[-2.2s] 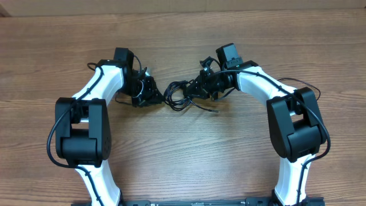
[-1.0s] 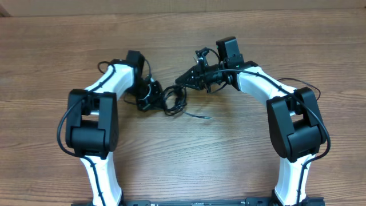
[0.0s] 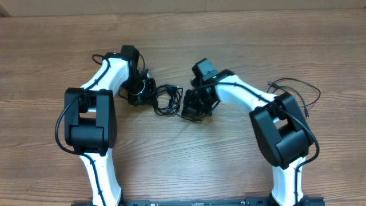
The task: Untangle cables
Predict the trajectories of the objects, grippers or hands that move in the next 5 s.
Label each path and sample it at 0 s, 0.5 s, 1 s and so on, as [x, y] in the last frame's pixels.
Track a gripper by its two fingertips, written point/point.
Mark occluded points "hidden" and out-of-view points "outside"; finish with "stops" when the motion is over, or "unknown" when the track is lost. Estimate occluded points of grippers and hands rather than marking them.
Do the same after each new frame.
tangled black cable bundle: [170, 101] [172, 102] [172, 107] [172, 107] [172, 107] [172, 107] [172, 107] [180, 113] [179, 115] [178, 118] [177, 120]
robot's left gripper: [156, 104]/[157, 103] [159, 110]/[166, 108] [152, 100]/[159, 98] [158, 113]/[159, 113] [158, 113]/[158, 113] [163, 109]/[163, 109] [157, 106]/[158, 106] [155, 103]/[157, 102] [171, 99]/[171, 99] [155, 101]/[157, 101] [164, 105]/[165, 105]
robot's right gripper: [184, 114]/[184, 114] [176, 119]/[176, 119] [190, 114]/[192, 114] [186, 109]/[186, 109] [177, 118]/[179, 118] [174, 107]/[177, 107] [178, 102]/[182, 102] [187, 119]/[190, 120] [176, 122]/[177, 122] [178, 106]/[179, 106] [185, 121]/[187, 122]

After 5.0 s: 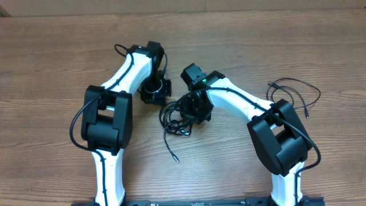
tangled black cable bundle: [177, 120] [179, 122] [180, 122] [180, 122] [180, 122] [180, 122] [181, 122] [181, 122] [182, 120] [185, 114] [188, 108]
robot's left gripper: [164, 105]/[165, 105] [166, 114]/[168, 113] [161, 117]/[170, 115] [157, 119]/[167, 117] [163, 113]/[172, 111] [168, 115]/[175, 114] [169, 116]/[174, 115] [169, 116]/[174, 115] [169, 116]/[174, 115] [173, 114]/[174, 114] [175, 110]/[176, 109]
robot's right gripper: [185, 121]/[187, 122] [180, 113]/[187, 115] [182, 110]/[192, 112] [187, 105]/[195, 107] [175, 118]/[180, 120] [173, 125]/[180, 128] [173, 125]/[178, 127] [176, 126]/[180, 128] [180, 124]/[180, 124] [185, 117]/[185, 117] [182, 110]/[182, 110]

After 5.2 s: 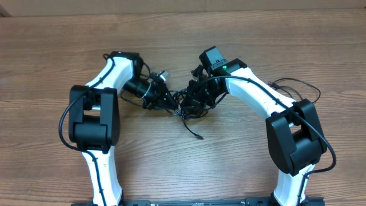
tangled black cable bundle: [189, 105] [185, 102] [185, 99] [186, 98] stops
robot's left gripper: [176, 107]/[178, 105] [168, 97]/[172, 94] [165, 93]/[167, 93] [176, 99]/[180, 98] [178, 98]/[184, 97] [179, 104]/[180, 104] [173, 109]/[178, 108] [174, 108]/[179, 107] [174, 108]/[178, 107] [175, 110]/[180, 109] [177, 111]/[181, 110]
robot's right gripper: [183, 107]/[183, 107] [182, 102]/[182, 102] [182, 98]/[182, 98] [183, 96]/[183, 96] [184, 95]/[184, 95] [184, 94]/[184, 94] [186, 97]/[187, 98] [181, 101]/[184, 103] [182, 101]/[185, 102] [183, 100]/[186, 102] [183, 103]/[186, 104]

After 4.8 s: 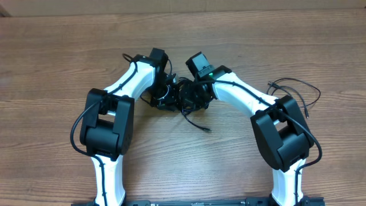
tangled black cable bundle: [188, 98] [189, 99] [189, 100] [188, 94] [185, 90] [185, 89] [184, 90] [180, 94] [175, 97] [175, 102] [177, 105]
robot's left gripper: [176, 110]/[181, 109] [177, 111]/[181, 110] [177, 113]/[180, 112] [182, 107]/[186, 104] [187, 102]/[188, 101] [186, 102]/[186, 102] [176, 103]/[176, 103] [170, 113]/[174, 112] [161, 101]/[165, 100] [167, 107]/[167, 107] [170, 108]/[170, 108]
robot's right gripper: [182, 102]/[185, 104] [184, 104]/[186, 105] [187, 107]/[187, 107] [185, 98]/[185, 98] [181, 92]/[181, 92] [182, 93]/[182, 93] [184, 91]/[184, 91] [184, 95]/[189, 98] [179, 107]/[182, 108] [178, 108]/[181, 109] [172, 111]/[177, 112]

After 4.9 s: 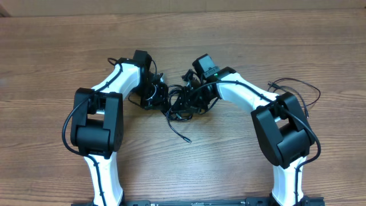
tangled black cable bundle: [177, 105] [178, 106] [178, 109] [177, 109] [178, 110] [178, 112] [179, 113] [183, 115] [183, 116] [182, 117] [180, 118]
robot's left gripper: [170, 108]/[170, 108] [170, 108]/[171, 108] [173, 110]/[173, 110] [168, 109]/[169, 109] [171, 112]/[171, 111] [169, 112]/[169, 112] [166, 115]/[166, 115] [172, 118]/[172, 118] stops
robot's right gripper: [174, 110]/[179, 111] [171, 110]/[176, 112] [166, 111]/[170, 114] [178, 105]/[182, 107] [182, 110]/[187, 111] [182, 113]/[187, 115] [181, 113]/[186, 115] [181, 113]/[186, 115] [179, 113]/[184, 116] [176, 116]/[181, 118] [174, 113]/[179, 115]

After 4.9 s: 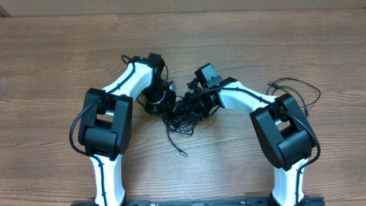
robot's right gripper: [175, 115]/[180, 117] [170, 113]/[176, 116] [170, 117]/[174, 120] [169, 122]/[174, 124] [169, 120]/[172, 122] [171, 119]/[173, 120] [169, 118]/[172, 120] [170, 117]/[174, 120] [169, 117]/[172, 119] [174, 110]/[174, 110] [177, 103]/[177, 103]

